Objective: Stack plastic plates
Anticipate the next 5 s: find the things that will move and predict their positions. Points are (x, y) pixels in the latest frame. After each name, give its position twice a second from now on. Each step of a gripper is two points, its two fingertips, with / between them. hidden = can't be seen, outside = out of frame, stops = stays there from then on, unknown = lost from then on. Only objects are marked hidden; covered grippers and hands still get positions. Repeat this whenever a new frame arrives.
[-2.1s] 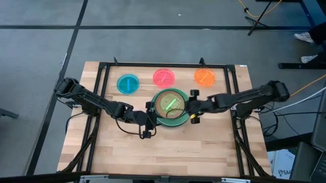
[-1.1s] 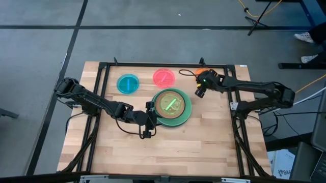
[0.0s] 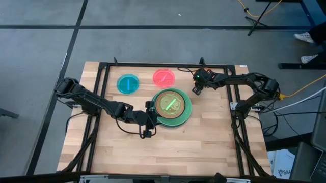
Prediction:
orange translucent plate: (205, 77) (205, 77) (205, 77) (196, 79) (185, 89) (175, 99) (171, 103) stops
robot's left gripper: (162, 117)/(162, 123) (162, 117)/(162, 123) (162, 117)/(162, 123) (162, 117)/(162, 123) (162, 117)/(162, 123) (162, 117)/(162, 123) (162, 117)/(162, 123) (162, 117)/(162, 123) (162, 117)/(162, 123) (161, 116)/(160, 122) (149, 103)/(150, 107)
robot's right gripper: (197, 84)/(200, 81) (198, 84)/(199, 83) (198, 83)/(198, 83) (193, 85)/(193, 85) (185, 95)/(185, 95) (180, 108)/(180, 108) (177, 112)/(177, 112) (176, 113)/(176, 113) (176, 114)/(176, 112) (181, 116)/(181, 111) (192, 119)/(191, 114)

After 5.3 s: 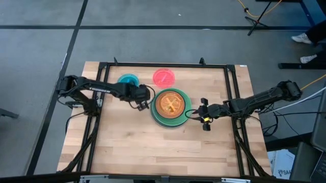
blue translucent plate: (128, 84) (128, 84) (128, 84) (127, 83) (126, 82) (130, 83) (147, 87) (159, 96) (166, 100) (168, 100) (169, 101)
robot's left gripper: (141, 94)/(143, 98) (135, 91)/(138, 94) (134, 90)/(137, 93) (132, 89)/(134, 92) (133, 90)/(133, 90) (136, 90)/(136, 90) (149, 95)/(150, 95) (158, 107)/(158, 107) (164, 110)/(164, 110) (168, 112)/(168, 113) (168, 110)/(168, 110)

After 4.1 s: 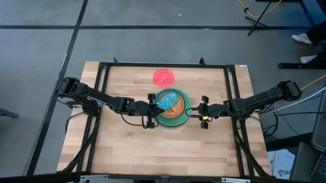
robot's left gripper: (165, 111)/(165, 111) (168, 112)/(168, 112) (168, 109)/(168, 110) (168, 109)/(168, 112) (164, 99)/(165, 104) (154, 82)/(156, 85) (150, 80)/(153, 82) (153, 79)/(155, 81) stops

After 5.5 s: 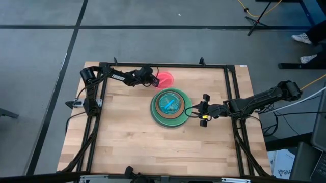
pink translucent plate: (164, 80) (164, 80) (166, 78) (170, 86) (171, 97) (171, 102) (170, 104) stops
robot's left gripper: (154, 78)/(154, 78) (155, 76)/(155, 76) (157, 69)/(157, 69) (163, 79)/(163, 79) (165, 88)/(165, 88) (165, 92)/(165, 92) (165, 93)/(165, 94) (163, 92)/(164, 95) (164, 101)/(165, 105) (161, 103)/(161, 103) (150, 97)/(150, 97)
robot's right gripper: (192, 112)/(192, 107) (192, 112)/(192, 107) (192, 112)/(192, 107) (191, 112)/(192, 107) (191, 112)/(192, 107) (191, 112)/(192, 107) (191, 112)/(192, 107) (191, 113)/(192, 108) (191, 114)/(192, 109) (198, 109)/(198, 109) (205, 106)/(205, 106)

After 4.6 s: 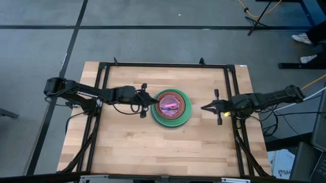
robot's left gripper: (159, 102)/(159, 102) (148, 95)/(148, 95) (141, 95)/(141, 95) (134, 98)/(134, 98) (129, 103)/(129, 103) (130, 100)/(130, 100) stops
robot's right gripper: (200, 109)/(200, 108) (205, 104)/(205, 104) stops

